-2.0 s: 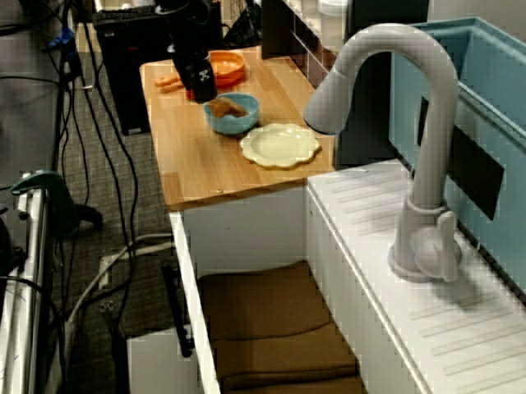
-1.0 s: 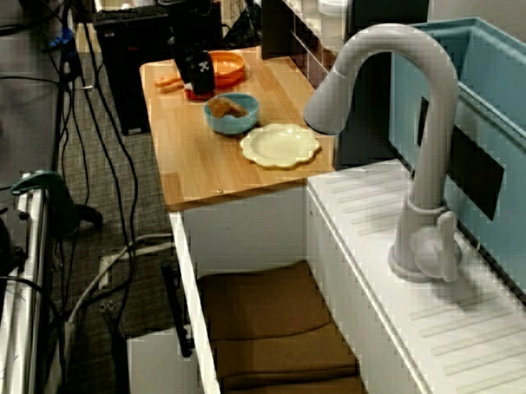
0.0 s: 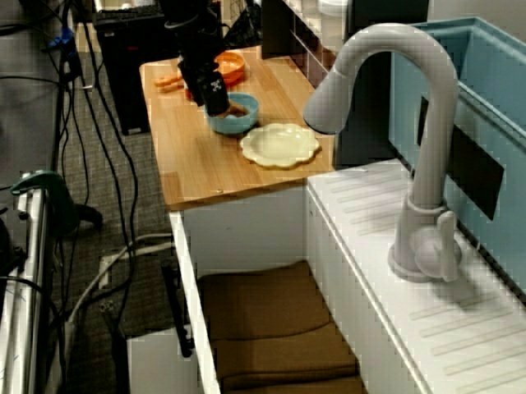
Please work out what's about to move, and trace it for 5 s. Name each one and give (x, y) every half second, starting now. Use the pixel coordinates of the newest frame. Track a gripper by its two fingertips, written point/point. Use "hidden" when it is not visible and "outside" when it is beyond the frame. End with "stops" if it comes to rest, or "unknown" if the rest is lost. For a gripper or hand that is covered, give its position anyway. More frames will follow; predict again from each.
teal bowl: (231, 114) (231, 114) (233, 115) (235, 116) (235, 116) (237, 112) (243, 107) (244, 104) (239, 103) (231, 102) (228, 115)
toy chicken drumstick: (227, 108) (227, 108) (230, 108) (236, 109) (237, 110) (239, 105) (247, 98) (250, 92) (245, 87) (237, 88) (224, 111)
black robot gripper: (218, 114)/(201, 103) (226, 106)/(209, 98) (228, 110)/(214, 101) (223, 126)/(216, 114) (219, 124)/(215, 114) (220, 117)/(216, 108) (229, 118)/(225, 108) (233, 116)/(228, 106) (230, 115)/(225, 104) (225, 99)/(219, 90) (229, 67)/(219, 61)

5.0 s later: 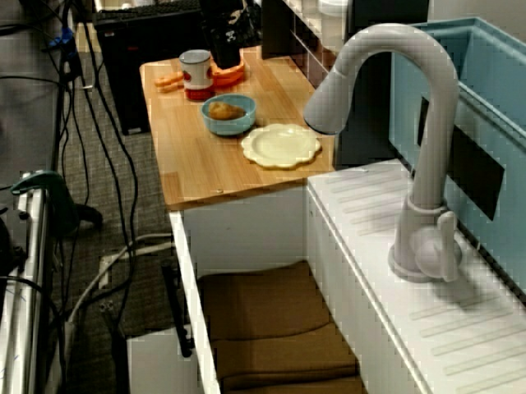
teal bowl: (228, 115) (228, 115) (228, 115) (228, 115) (228, 115) (228, 115) (228, 115) (227, 115) (222, 113) (217, 115) (218, 108)
toy chicken drumstick: (224, 111) (226, 111) (226, 111) (226, 111) (226, 111) (226, 111) (226, 111) (224, 111) (215, 109) (210, 110) (210, 103)
red and white tomato can: (197, 76) (197, 76) (197, 76) (197, 76) (197, 76) (197, 76) (197, 76) (197, 76) (193, 76) (186, 76) (185, 76)
black robot gripper: (229, 67)/(219, 61) (224, 69)/(212, 62) (215, 76)/(200, 67) (208, 82)/(193, 71) (211, 93)/(195, 81) (213, 100)/(197, 86) (215, 104)/(199, 89) (216, 107)/(201, 93) (212, 103)/(205, 96) (210, 101)/(206, 95) (211, 93)/(207, 88)

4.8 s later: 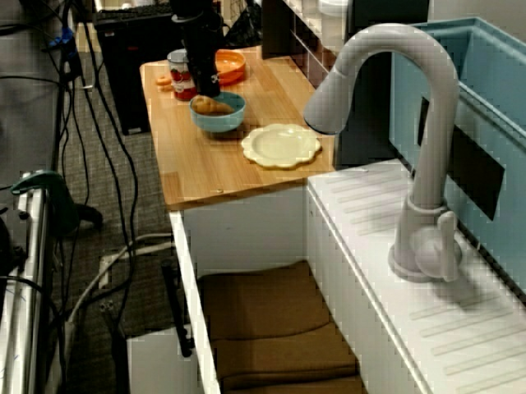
teal bowl: (218, 112) (219, 103) (220, 92) (211, 96) (202, 113) (196, 128) (201, 137) (202, 148) (200, 153) stops
toy chicken drumstick: (210, 106) (211, 98) (211, 86) (203, 91) (193, 110) (187, 126) (191, 135) (193, 146) stops
black robot gripper: (210, 97)/(206, 91) (212, 88)/(208, 82) (214, 76)/(210, 70) (207, 79)/(203, 74) (198, 96)/(194, 90) (192, 112)/(189, 104) (196, 120)/(193, 112) (198, 131)/(195, 123) (197, 140)/(192, 126) (195, 119)/(188, 105) (194, 98)/(184, 84)

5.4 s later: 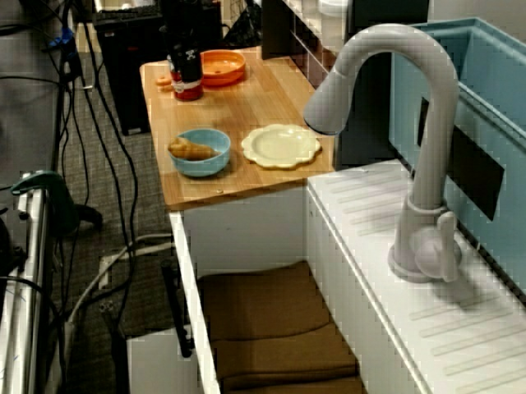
red and white tomato can: (185, 76) (185, 76) (185, 76) (185, 76) (185, 76) (185, 76) (190, 75) (206, 76) (224, 81) stops
black robot gripper: (192, 81)/(181, 67) (182, 76)/(171, 63) (172, 71)/(162, 58) (166, 72)/(156, 59) (163, 76)/(154, 63) (160, 84)/(152, 70) (170, 82)/(164, 68) (191, 79)/(185, 65) (206, 76)/(201, 62) (197, 72)/(189, 60) (182, 62)/(172, 52)

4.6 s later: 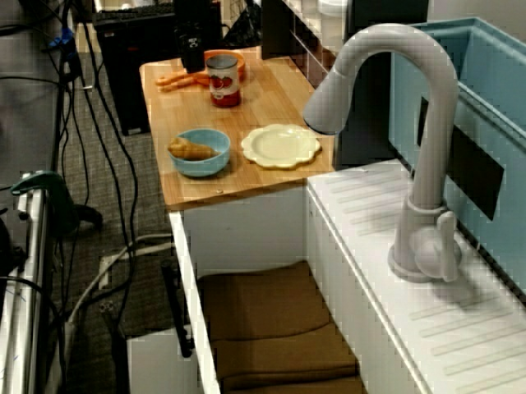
black robot gripper: (195, 71)/(187, 60) (183, 62)/(172, 52) (184, 64)/(172, 56) (185, 67)/(172, 60) (187, 67)/(172, 62) (190, 72)/(175, 66) (192, 69)/(176, 63) (195, 64)/(177, 57) (201, 60)/(182, 54) (205, 62)/(187, 56) (205, 71)/(187, 64)

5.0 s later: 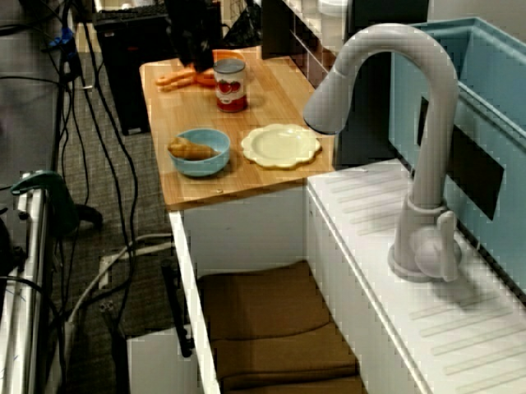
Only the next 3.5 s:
red and white tomato can: (231, 85) (237, 87) (238, 88) (238, 88) (239, 88) (240, 89) (245, 98) (251, 106)
black robot gripper: (205, 71)/(187, 64) (209, 85)/(192, 77) (204, 73)/(186, 66) (208, 75)/(189, 68) (216, 78)/(196, 71) (227, 79)/(207, 73) (227, 88)/(208, 81) (226, 98)/(209, 90)

